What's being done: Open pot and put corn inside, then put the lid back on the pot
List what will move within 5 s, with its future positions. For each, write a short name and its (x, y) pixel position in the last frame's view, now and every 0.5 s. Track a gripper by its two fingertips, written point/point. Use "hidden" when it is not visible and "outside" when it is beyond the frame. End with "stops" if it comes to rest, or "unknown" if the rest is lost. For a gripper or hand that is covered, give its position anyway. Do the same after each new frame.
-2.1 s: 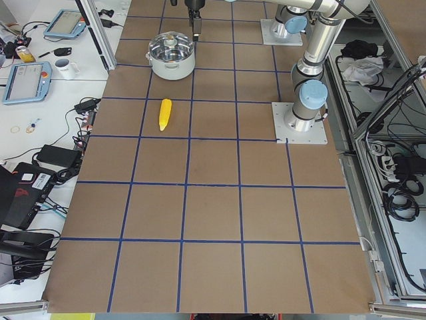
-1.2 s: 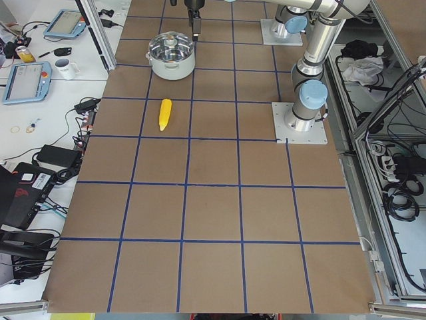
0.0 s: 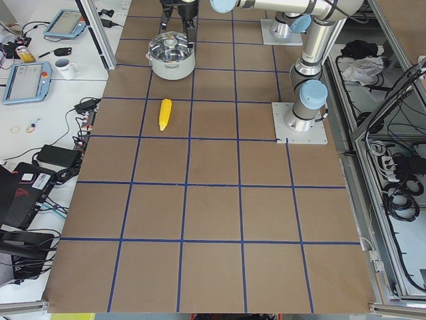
glass pot lid: (171, 46) (171, 46) (171, 46) (171, 46) (171, 46) (171, 46) (171, 46) (170, 37) (178, 18) (192, 1) (198, 0)
robot's left gripper: (190, 48)/(185, 33) (187, 54)/(179, 41) (185, 66)/(174, 54) (178, 86)/(162, 81) (167, 96)/(148, 96) (164, 101)/(145, 103) (163, 105)/(145, 107) (169, 109)/(153, 110) (173, 111)/(157, 112) (171, 113)/(159, 113) (169, 110)/(161, 110)
robot's right gripper: (163, 29)/(167, 21) (165, 40)/(168, 31) (167, 42)/(170, 34) (167, 43)/(169, 36) (166, 42)/(168, 37) (167, 42)/(168, 37) (166, 42)/(168, 37) (165, 29)/(166, 24) outside outside outside

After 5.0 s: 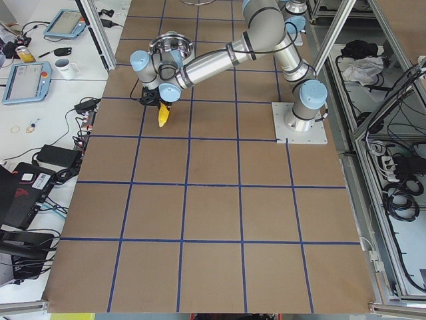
yellow corn cob: (164, 111) (166, 83) (167, 56) (167, 38) (166, 40) (165, 41) (164, 43) (165, 44) (165, 47) (169, 50) (173, 53)
robot's left gripper: (169, 111)/(161, 111) (174, 90)/(166, 90) (170, 49)/(164, 49) (171, 33)/(166, 33) (168, 38)/(162, 37) (166, 41)/(161, 41) (167, 41)/(162, 41) (168, 42)/(162, 42) (169, 46)/(164, 46) (169, 47)/(161, 47) (170, 44)/(160, 44)

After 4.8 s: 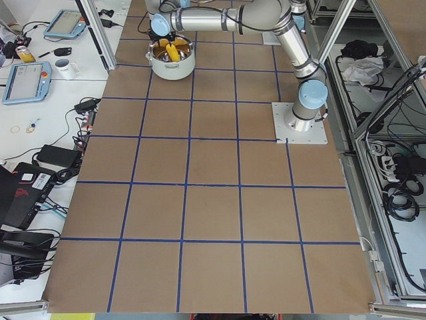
glass pot lid: hidden hidden hidden hidden (176, 17) (174, 26) (171, 41) (171, 43) (172, 45) stops
robot's left gripper: (170, 45)/(160, 45) (169, 44)/(158, 42) (176, 41)/(162, 35) (182, 56)/(170, 46) (180, 59)/(172, 46) (182, 54)/(180, 41) (194, 53)/(190, 40) (197, 46)/(195, 33) (196, 41)/(198, 28) stops
robot's right gripper: outside outside outside outside outside (170, 26)/(171, 22) (168, 35)/(169, 31) (168, 39)/(169, 34) stops

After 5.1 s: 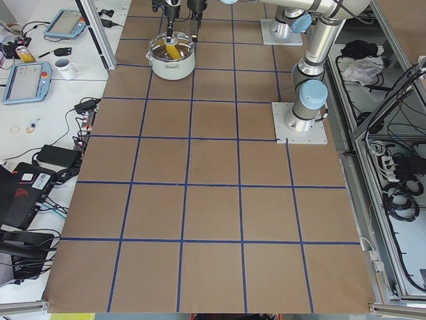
robot's right gripper: (168, 42)/(168, 37) (167, 42)/(167, 37) (166, 42)/(166, 37) (167, 42)/(167, 38) (169, 42)/(169, 37) (169, 42)/(169, 38) (168, 39)/(168, 31) (174, 14)/(176, 6) outside outside outside

